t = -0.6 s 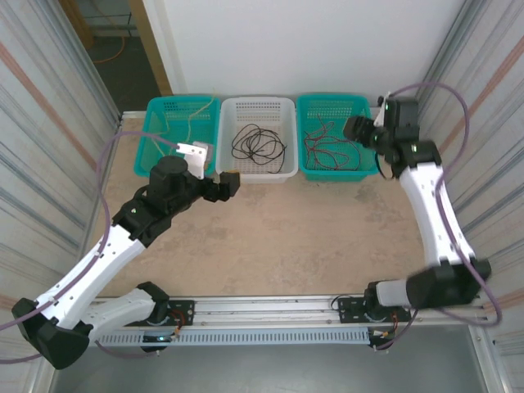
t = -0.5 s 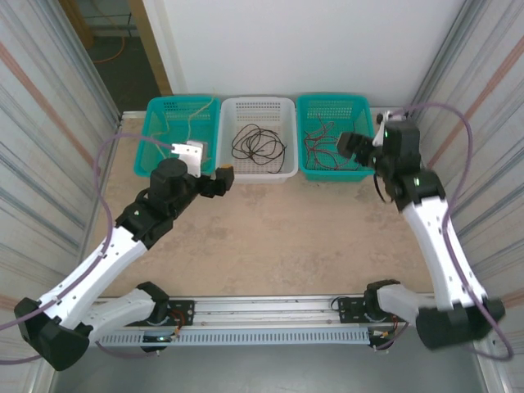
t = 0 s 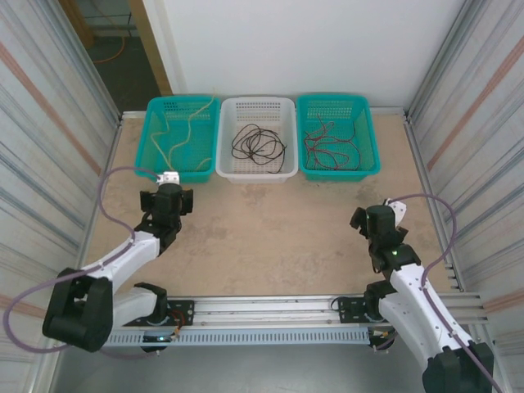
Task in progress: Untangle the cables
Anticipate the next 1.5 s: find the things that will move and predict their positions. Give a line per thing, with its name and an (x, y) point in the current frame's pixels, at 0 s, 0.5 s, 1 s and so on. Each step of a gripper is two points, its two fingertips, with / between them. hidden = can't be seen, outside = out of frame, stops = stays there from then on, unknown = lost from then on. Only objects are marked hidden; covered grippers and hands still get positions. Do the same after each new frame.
robot's left gripper: (152, 191)/(182, 191) (148, 188)/(177, 185) (159, 183)/(187, 184) (159, 183)/(187, 184)
robot's right gripper: (363, 212)/(391, 225) (371, 199)/(399, 209) (352, 187)/(379, 191) (353, 181)/(380, 184)

